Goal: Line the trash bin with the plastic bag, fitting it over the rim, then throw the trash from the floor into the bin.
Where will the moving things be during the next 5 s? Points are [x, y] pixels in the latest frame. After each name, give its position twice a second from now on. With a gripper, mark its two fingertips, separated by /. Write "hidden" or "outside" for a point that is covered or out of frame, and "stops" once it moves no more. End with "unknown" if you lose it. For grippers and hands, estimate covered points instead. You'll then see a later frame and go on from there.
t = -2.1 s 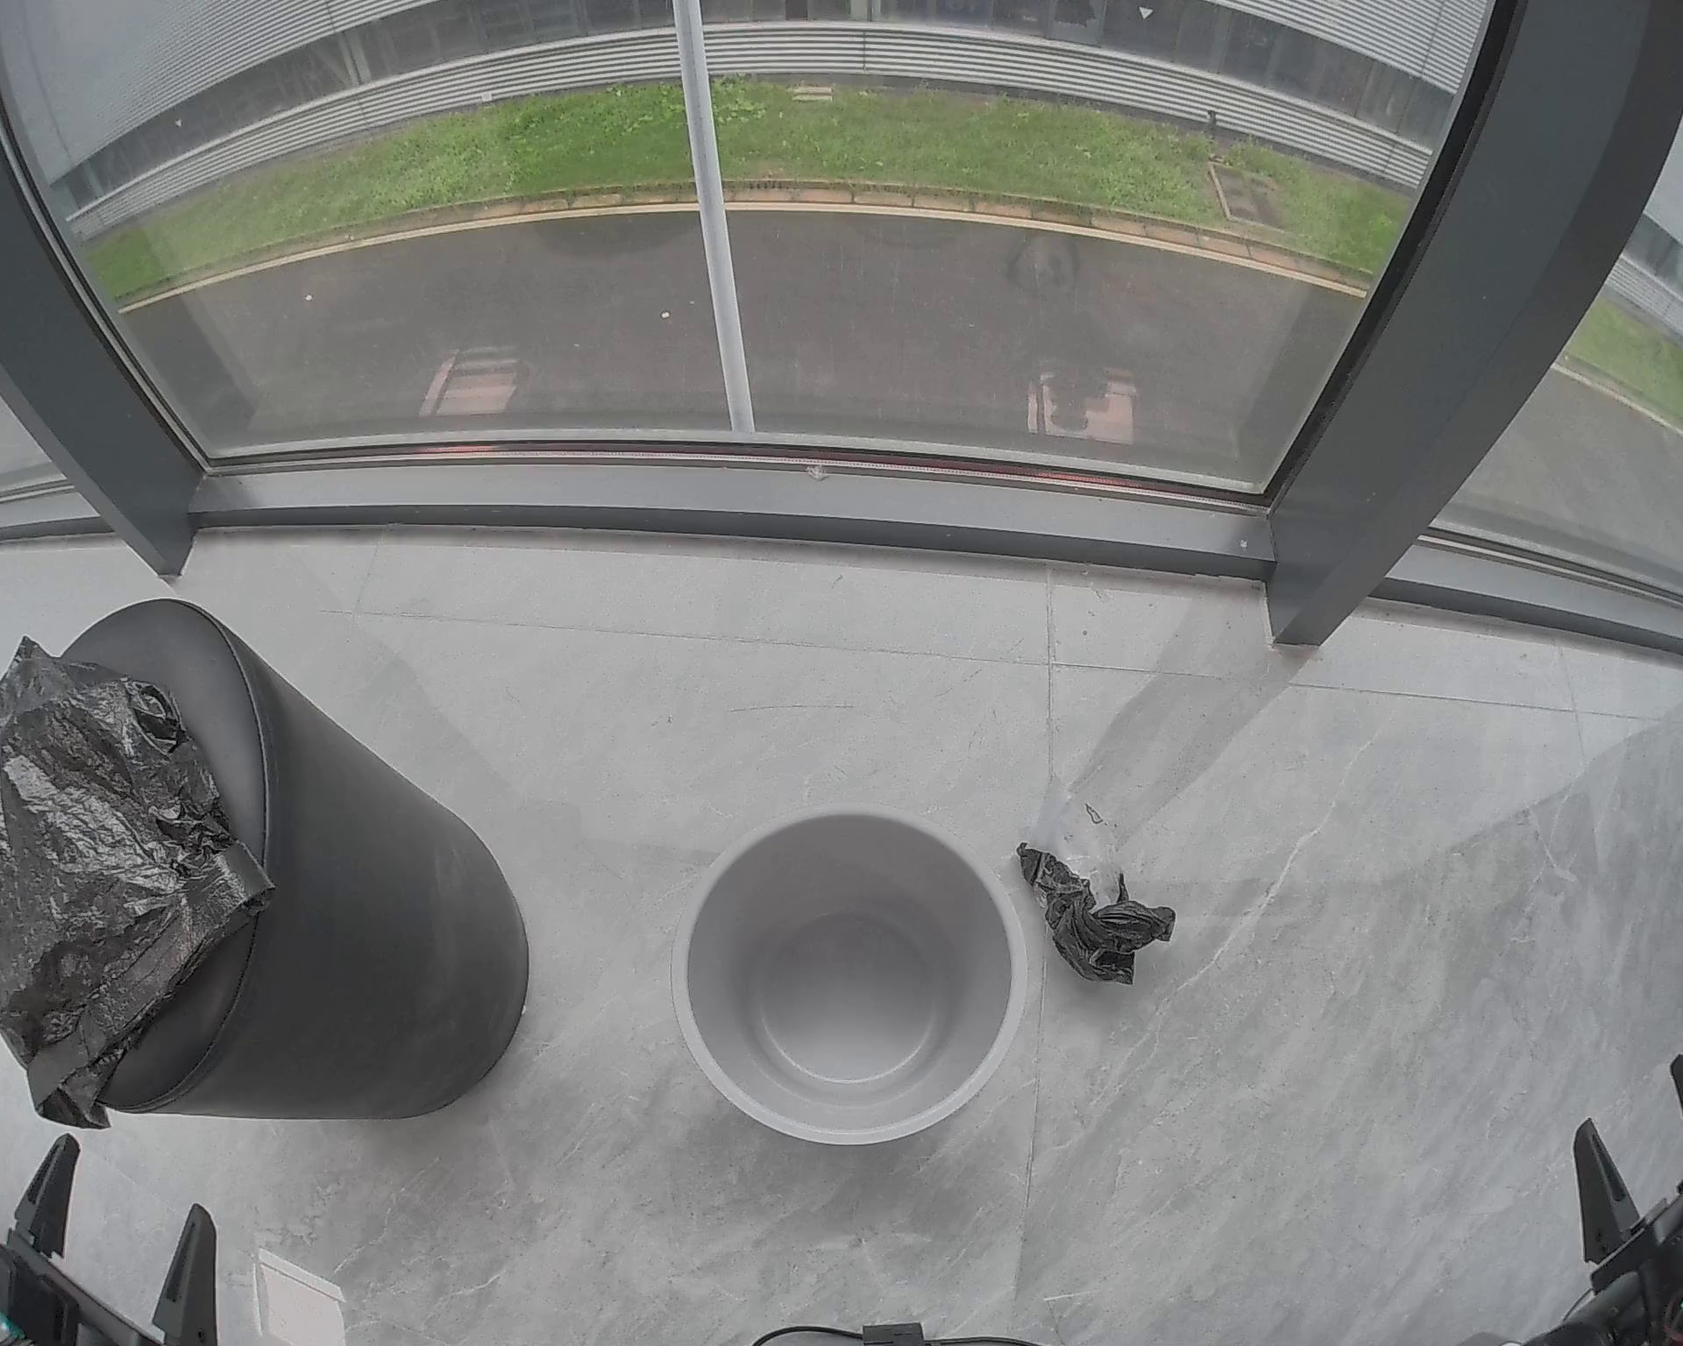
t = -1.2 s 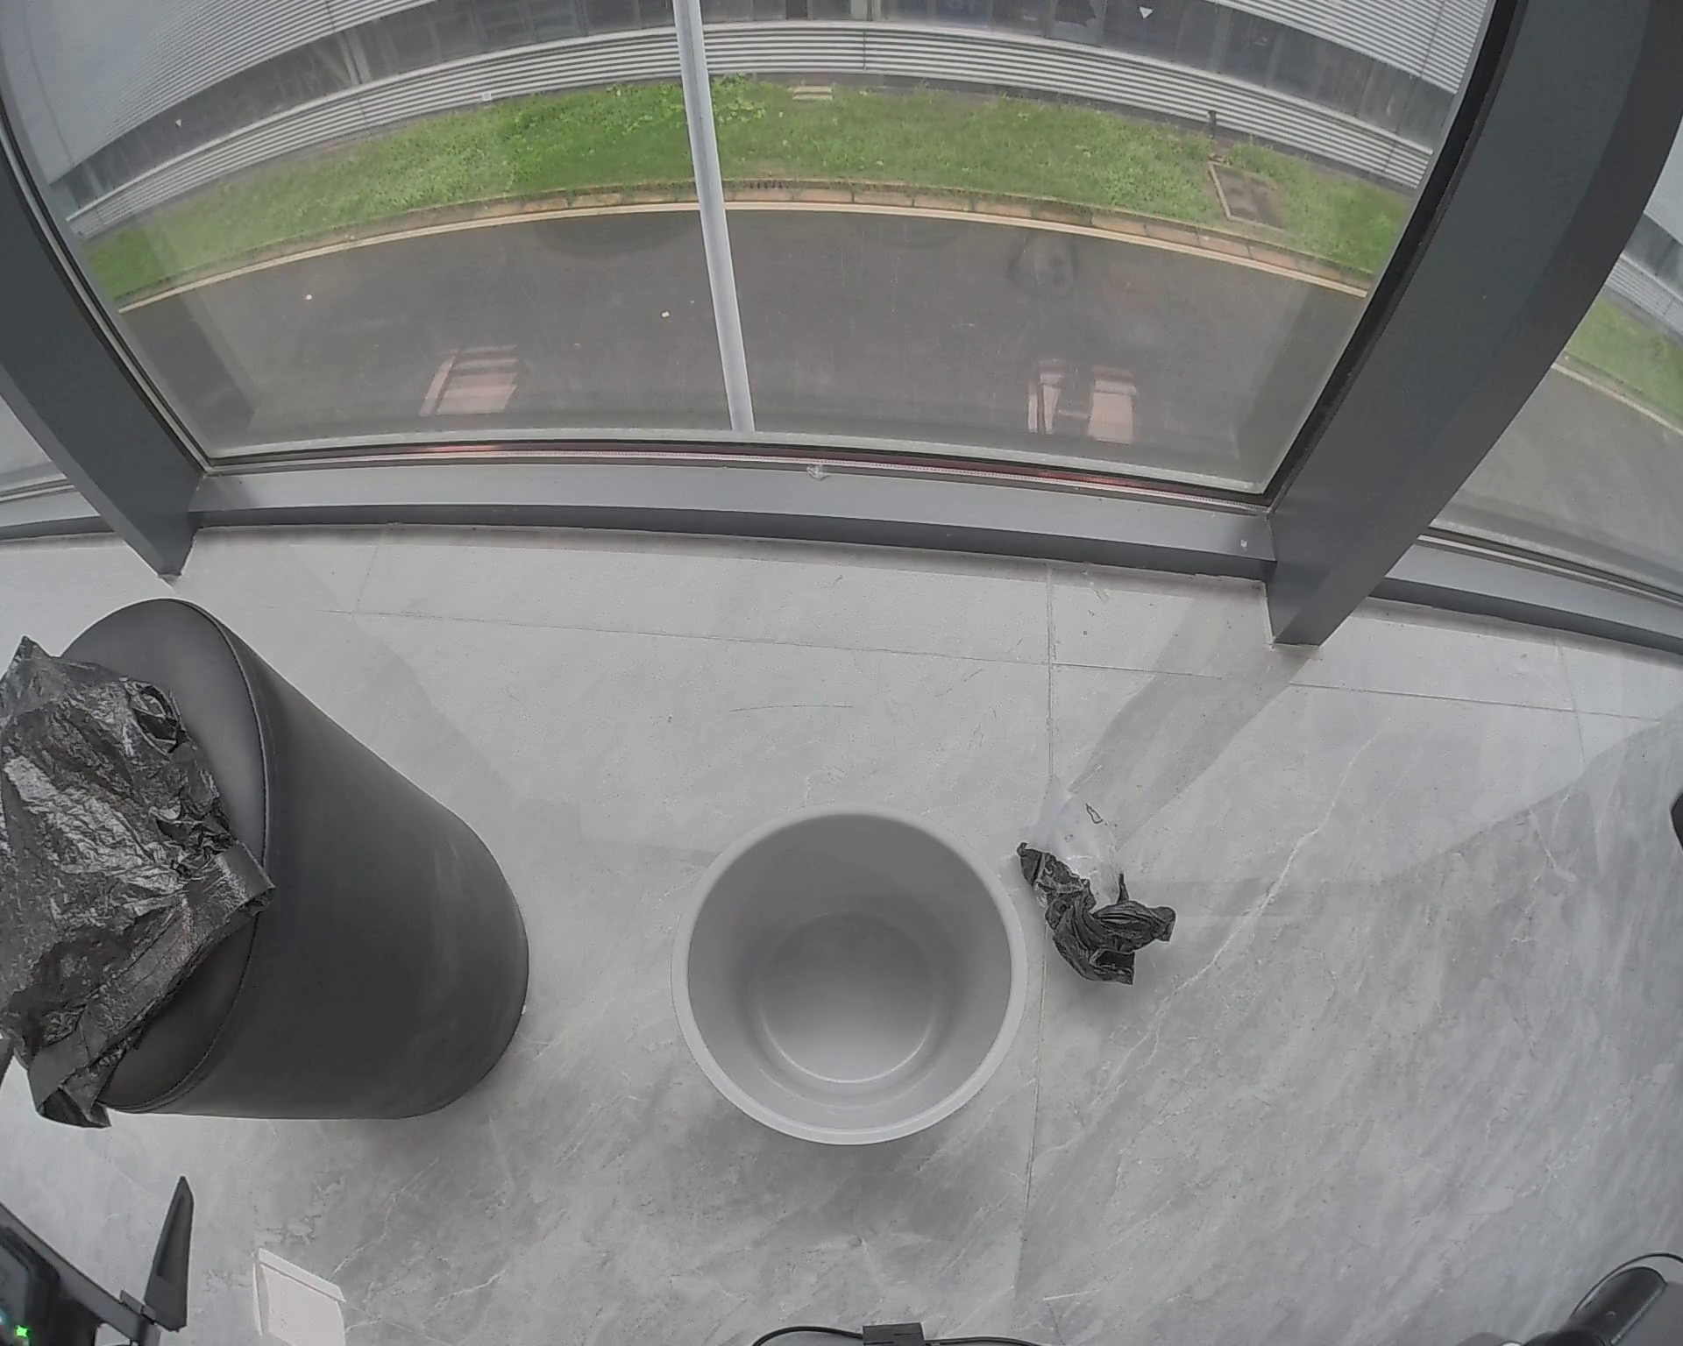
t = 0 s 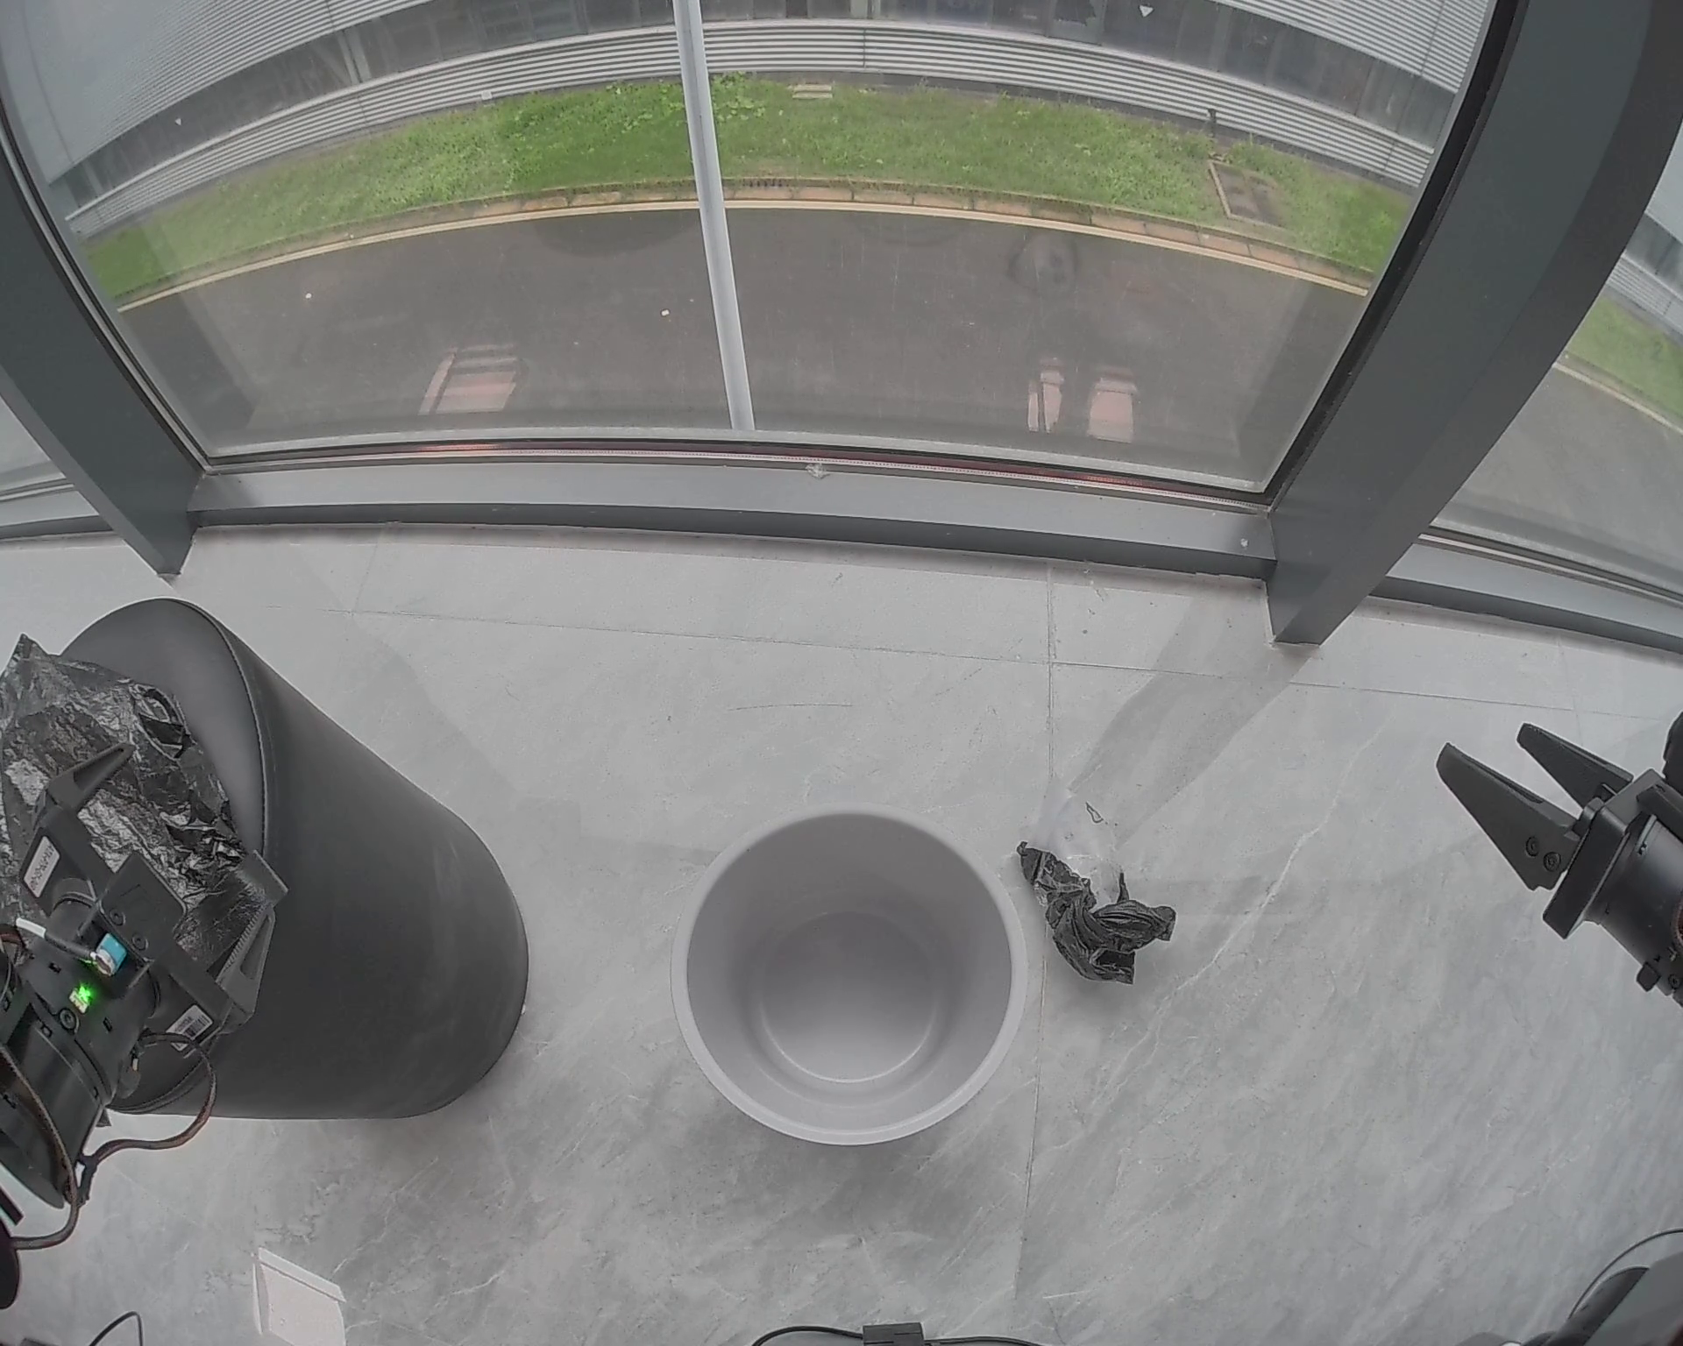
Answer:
black plastic bag: [116, 873] [116, 873] [115, 874] [109, 878] [104, 879] [99, 880] [114, 880] [209, 876] [305, 873] [308, 841] [328, 680]
robot's left gripper: [147, 765]/[273, 915] [163, 819]/[286, 969] [153, 790]/[272, 935] [127, 754]/[249, 891] [131, 772]/[217, 866] [191, 821]/[196, 827] [231, 727]/[238, 731] [263, 596]/[267, 591] [322, 641]/[319, 631] [173, 553]/[162, 539] [237, 432]/[227, 416]
robot's right gripper: [1452, 756]/[1526, 735] [1443, 766]/[1519, 744] [1434, 776]/[1511, 754] [1432, 782]/[1510, 758] [1431, 787]/[1509, 763] [1431, 786]/[1509, 762] [1433, 786]/[1510, 762] [1417, 811]/[1497, 785] [1385, 863]/[1466, 822] [1345, 895]/[1420, 838] [1216, 827]/[1318, 770]

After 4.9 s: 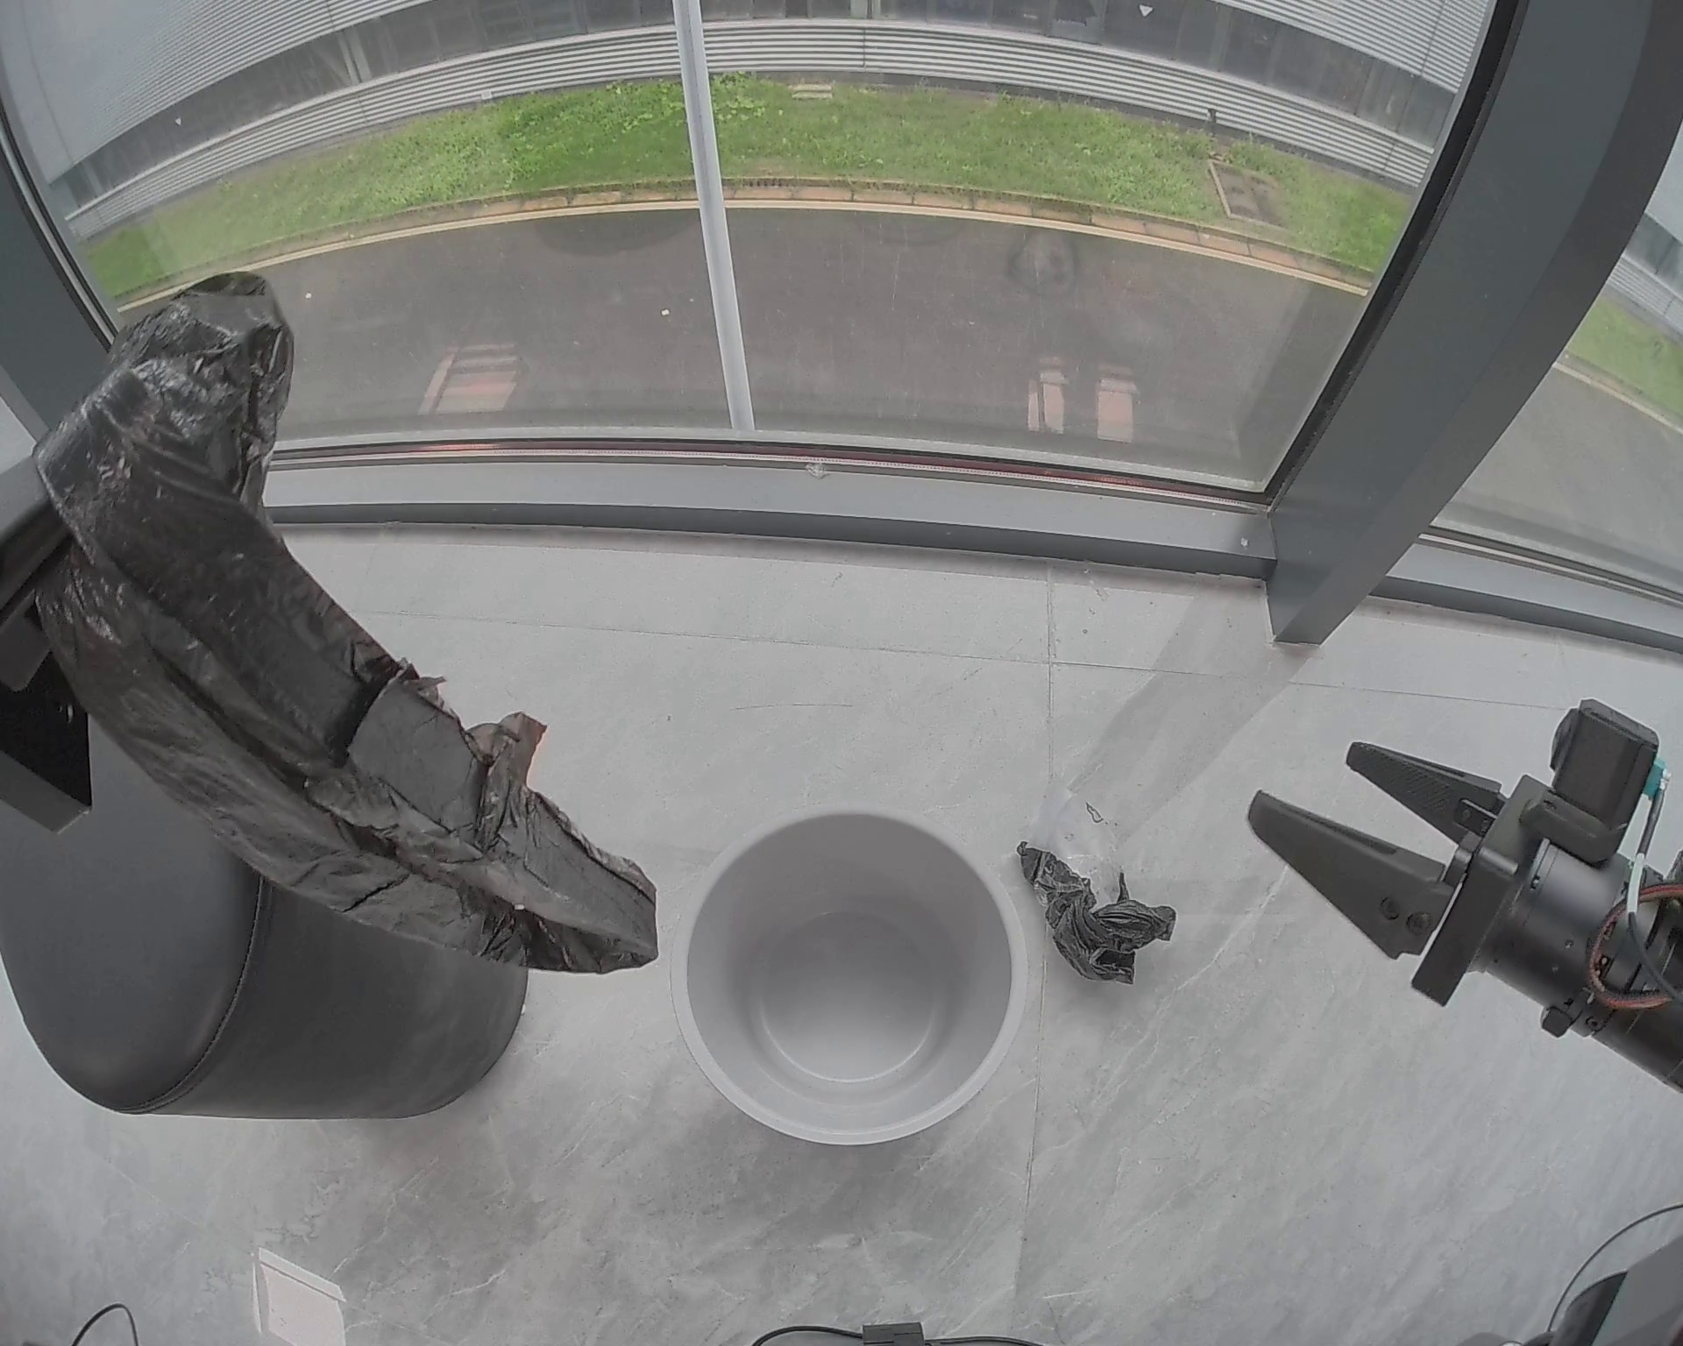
black plastic bag: [289, 676] [484, 697] [579, 657] [577, 640] [575, 623] [572, 609] [567, 602] [579, 696] [626, 840] [750, 939] [787, 1010]
robot's left gripper: [203, 444]/[192, 429] [451, 484]/[445, 470] [626, 440]/[627, 426] [630, 400]/[631, 387] [610, 370]/[610, 355] [575, 390]/[574, 374] [548, 390]/[547, 374] [543, 486]/[542, 472] [564, 653]/[564, 643] [598, 820]/[596, 814] [657, 930]/[657, 925]
robot's right gripper: [1264, 806]/[1355, 756] [1045, 855]/[1186, 791] [888, 898]/[1047, 827] [826, 1040]/[982, 945] [769, 972]/[925, 902] [720, 941]/[875, 876] [785, 903]/[799, 897] [814, 963]/[820, 958] [882, 1026]/[888, 1020] [960, 1073]/[963, 1068] [956, 1131]/[959, 1126]

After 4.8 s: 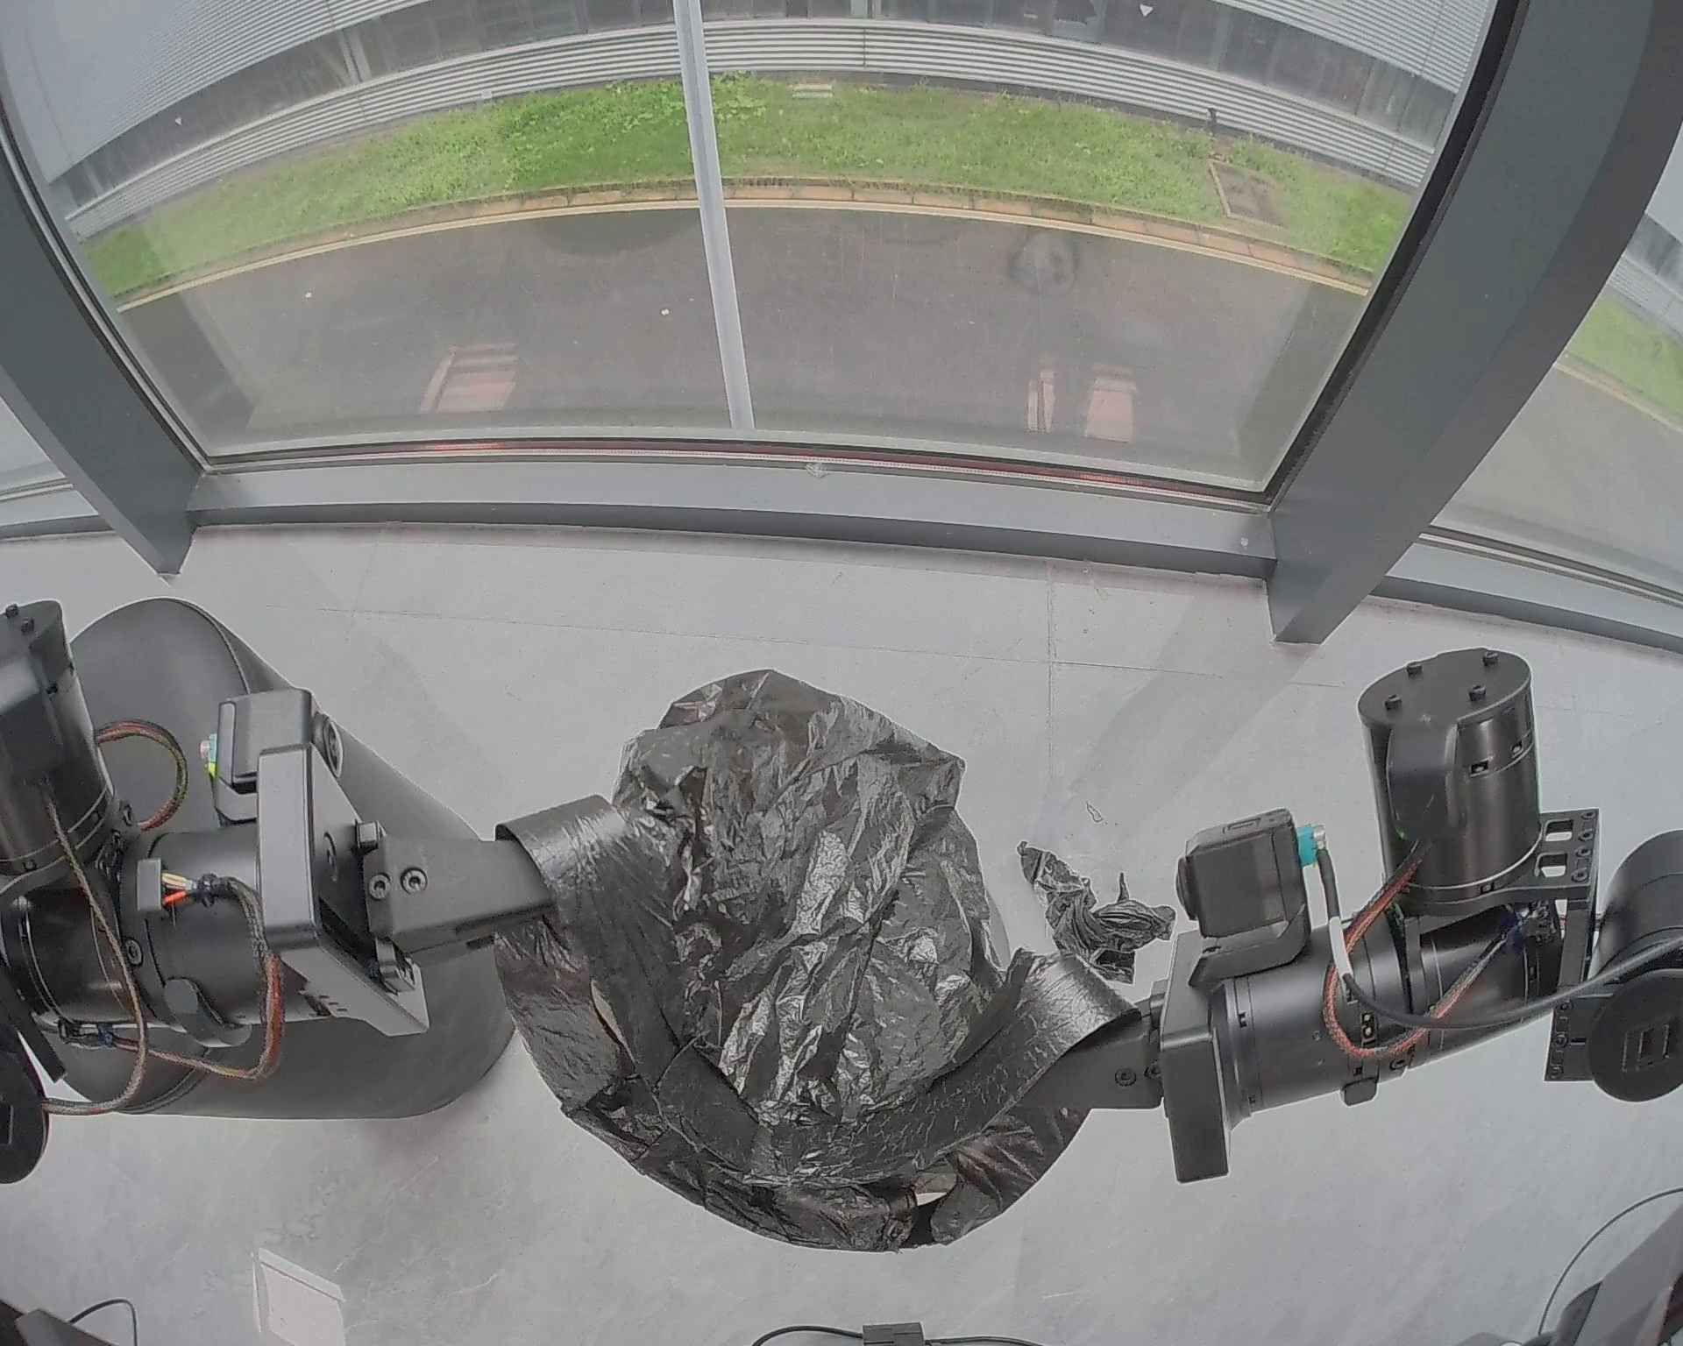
black plastic bag: [794, 968] [776, 1073] [774, 1050] [787, 1019] [803, 1001] [817, 986] [829, 991] [838, 1013] [841, 1029] stops
robot's left gripper: [644, 891]/[644, 886] [653, 974]/[654, 970] [666, 989]/[667, 984] [719, 918]/[720, 913] [740, 923]/[741, 918] [735, 888]/[736, 883] [747, 889]/[748, 885] [753, 937]/[753, 933] [752, 996]/[753, 992] stops
robot's right gripper: [967, 1084]/[971, 1079] [913, 1218]/[917, 1212] [905, 1220]/[909, 1215] [906, 1134]/[910, 1131] [920, 1103]/[924, 1100] [929, 1057]/[932, 1055] [959, 1031]/[962, 1029] [984, 1076]/[988, 1074] [988, 1092]/[991, 1090] [995, 1075]/[998, 1073] [957, 1087]/[1037, 1041]

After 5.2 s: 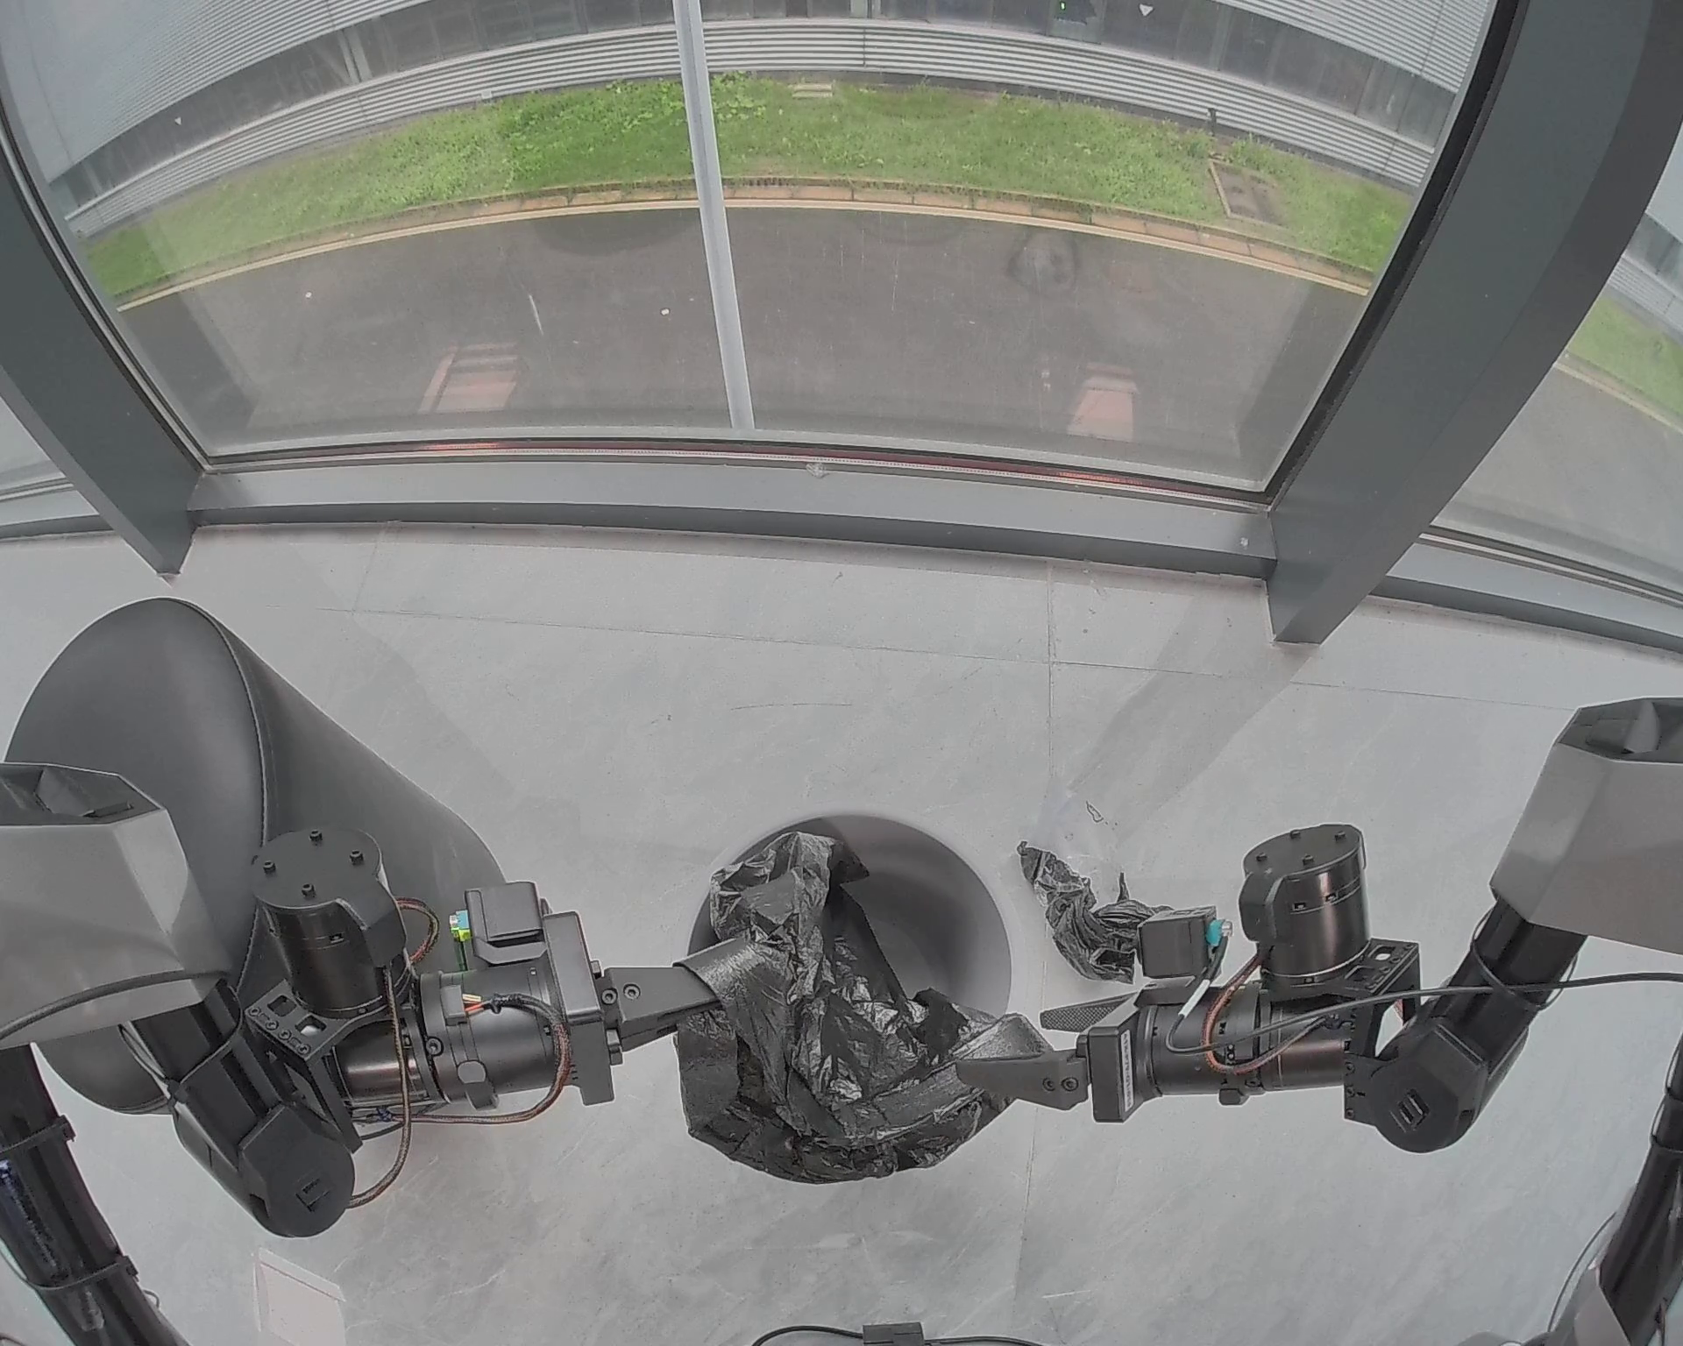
black plastic bag: [826, 1025] [820, 1020] [813, 1015] [813, 1014] [813, 1013] [814, 1012] [823, 1012] [832, 1008] [840, 997] [846, 986] [843, 976]
robot's left gripper: [759, 999]/[760, 995] [754, 989]/[756, 985] [751, 981]/[752, 977] [752, 979]/[753, 975] [753, 989]/[754, 984] [749, 993]/[751, 991] [735, 1000]/[738, 1000] [770, 999]/[775, 1001] [742, 939]/[748, 940] [717, 922]/[723, 925] [668, 889]/[674, 891]
robot's right gripper: [966, 1070]/[1046, 1021] [936, 1046]/[1063, 976] [806, 1170]/[937, 1067] [830, 1105]/[955, 1022] [835, 1049]/[965, 967] [874, 1020]/[1007, 940] [884, 998]/[1019, 921] [918, 950]/[1057, 887] [935, 906]/[1077, 854] [969, 858]/[1112, 821] [962, 827]/[1104, 792]

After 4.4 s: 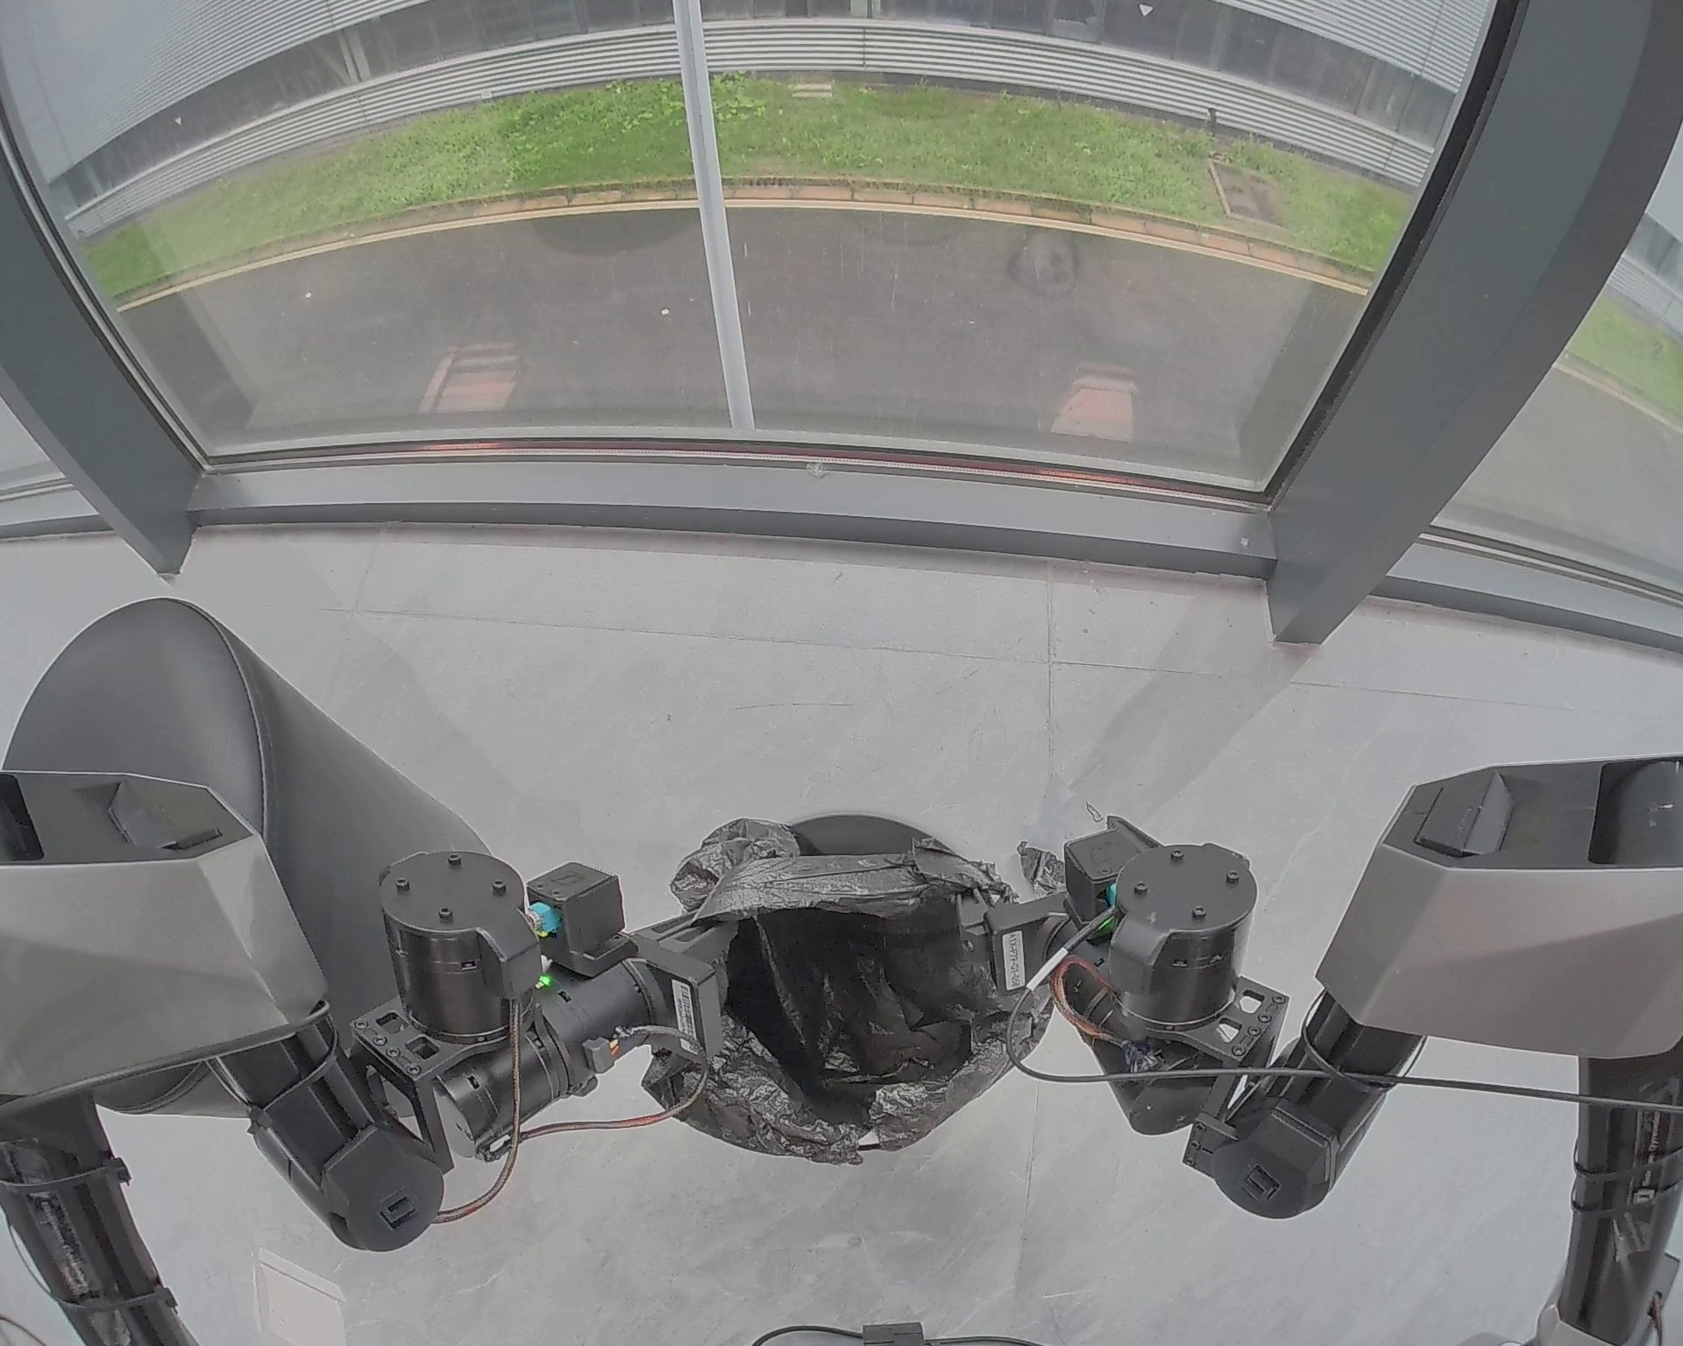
black plastic bag: [847, 989] [843, 978] [840, 967] [836, 957] [839, 946] [839, 941] [839, 945] [839, 945] [842, 946] [848, 950] [854, 954]
robot's left gripper: [729, 930]/[735, 932] [673, 896]/[679, 898] [658, 874]/[664, 876] [644, 851]/[650, 852] [605, 832]/[685, 854] [584, 842]/[704, 873] [544, 841]/[661, 862] [551, 864]/[665, 884] [558, 885]/[671, 904] [567, 908]/[677, 917] [575, 916]/[686, 925]
robot's right gripper: [966, 866]/[1108, 827] [959, 836]/[1101, 800] [974, 813]/[1111, 782] [967, 794]/[1101, 765] [972, 784]/[1105, 757] [975, 777]/[1108, 752] [975, 785]/[1106, 761] [990, 777]/[1118, 755] [997, 775]/[1122, 756] [1002, 793]/[1124, 774] [1003, 793]/[1125, 774]

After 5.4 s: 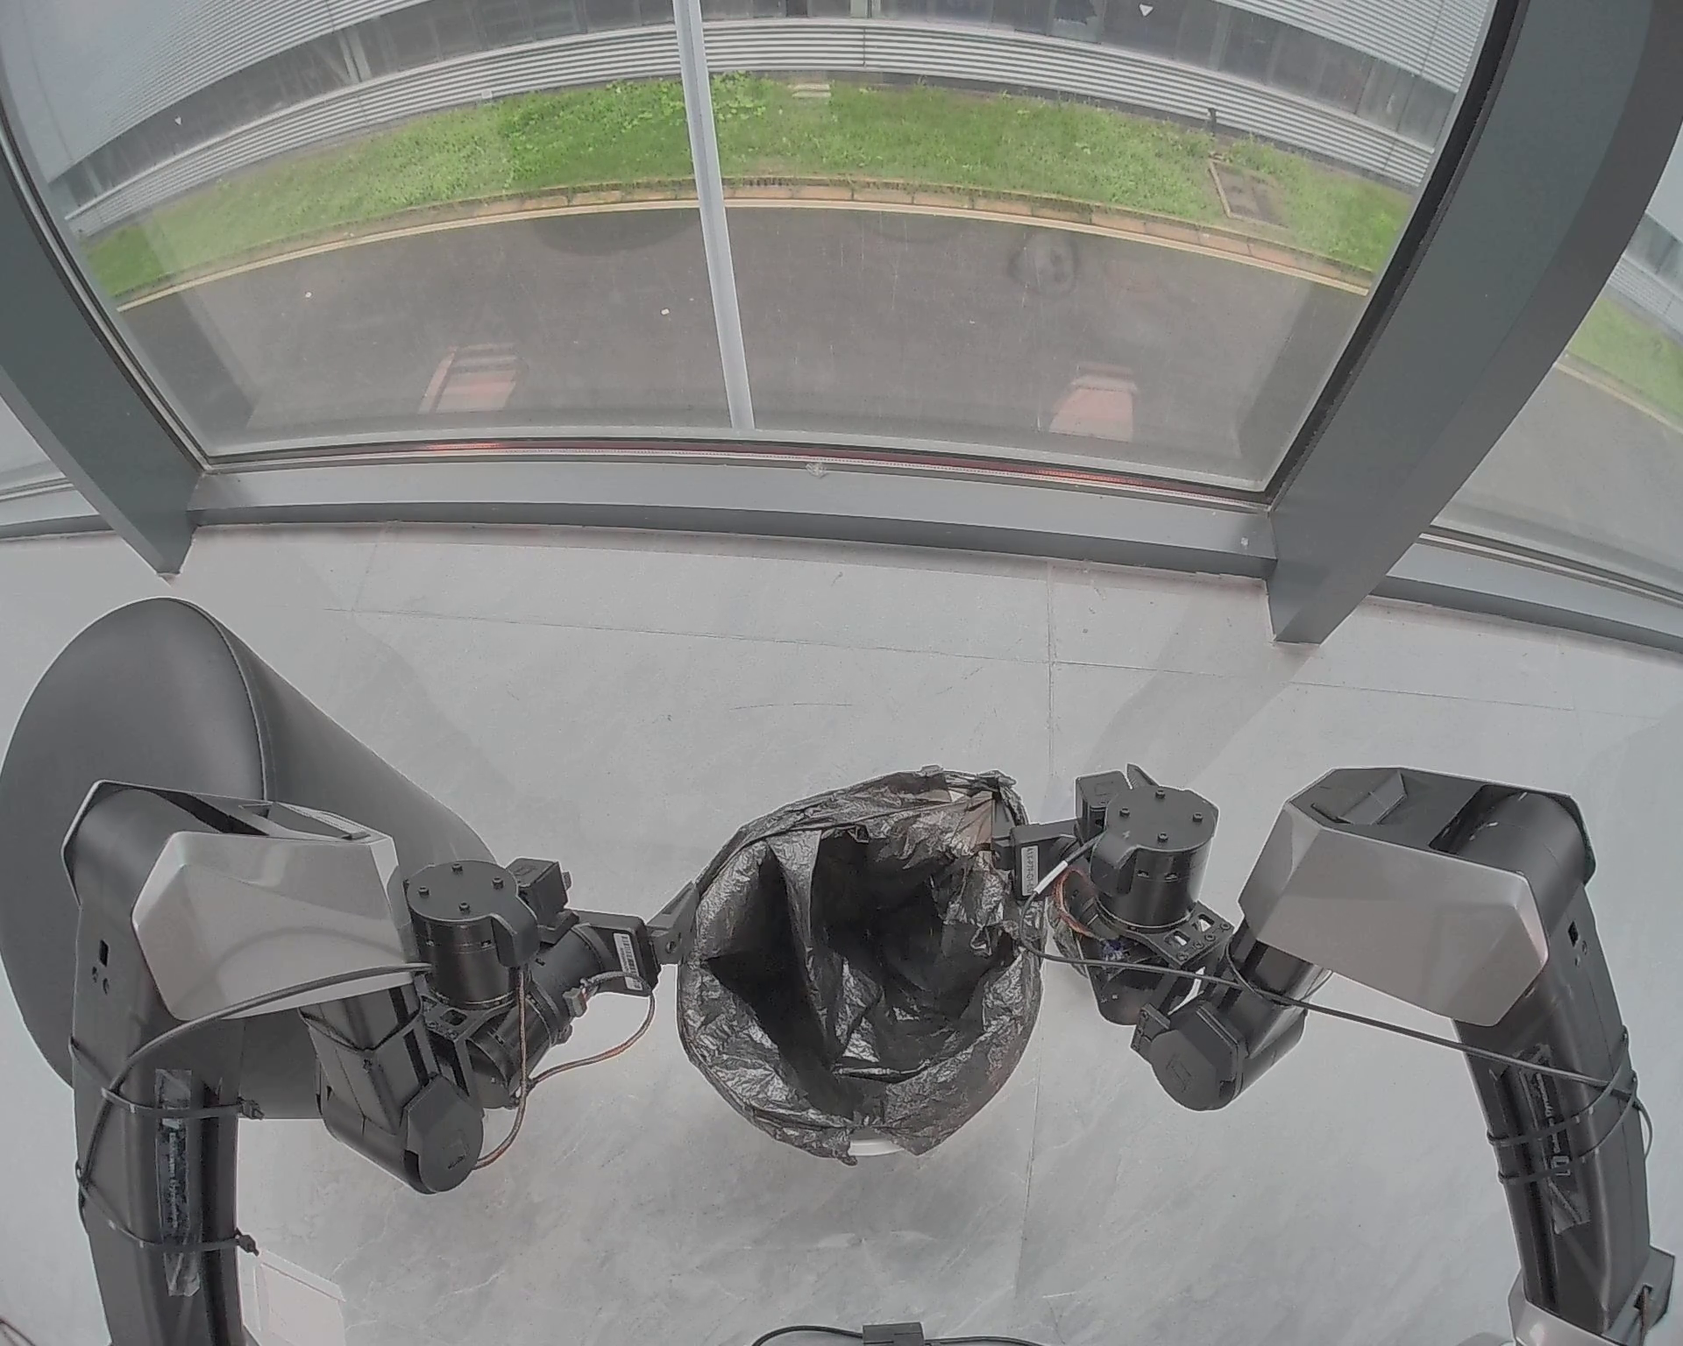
robot's left gripper: [577, 894]/[693, 906] [568, 850]/[692, 862] [562, 816]/[697, 828] [475, 723]/[616, 720] [422, 702]/[547, 682] [411, 694]/[535, 672] [415, 700]/[539, 679] [429, 719]/[555, 700] [433, 725]/[559, 708] stops
robot's right gripper: [1005, 794]/[1127, 775] [1011, 764]/[1132, 764] [1023, 788]/[1143, 787] [1011, 813]/[1131, 817] [1025, 811]/[1146, 820] [907, 879]/[1048, 863] [774, 851]/[919, 829] [773, 877]/[910, 855] [810, 862]/[937, 842] [785, 913]/[912, 887] [797, 934]/[944, 899]

